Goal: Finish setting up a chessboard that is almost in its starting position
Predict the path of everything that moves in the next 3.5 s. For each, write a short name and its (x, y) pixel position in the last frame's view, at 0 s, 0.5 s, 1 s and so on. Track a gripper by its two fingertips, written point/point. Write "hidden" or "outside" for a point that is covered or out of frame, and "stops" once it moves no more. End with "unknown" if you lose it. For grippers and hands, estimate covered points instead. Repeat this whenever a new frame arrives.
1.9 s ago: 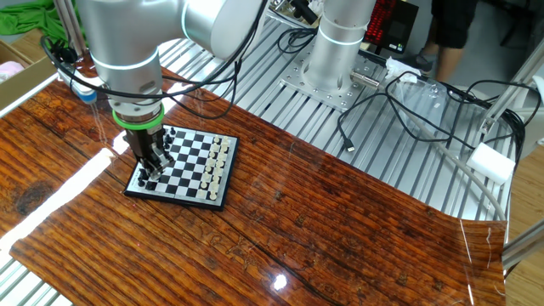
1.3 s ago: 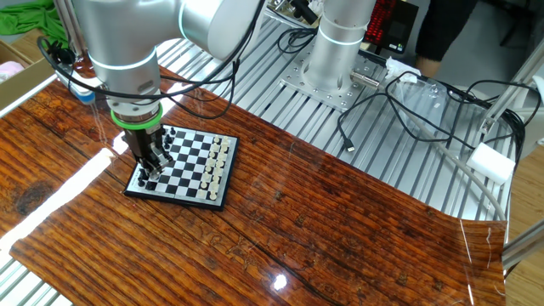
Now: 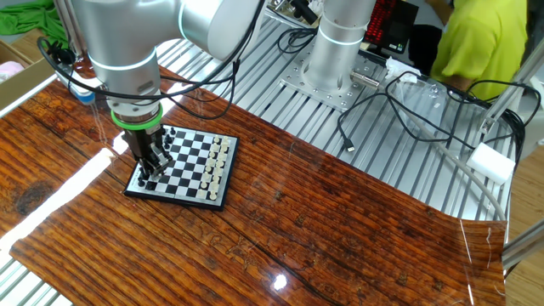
gripper: (157, 179)/(153, 175) (158, 179)/(152, 174) (158, 179)/(152, 174) (158, 177)/(153, 172) (159, 176)/(154, 171) (159, 174)/(154, 169) (160, 171)/(155, 166) (159, 162)/(154, 157)

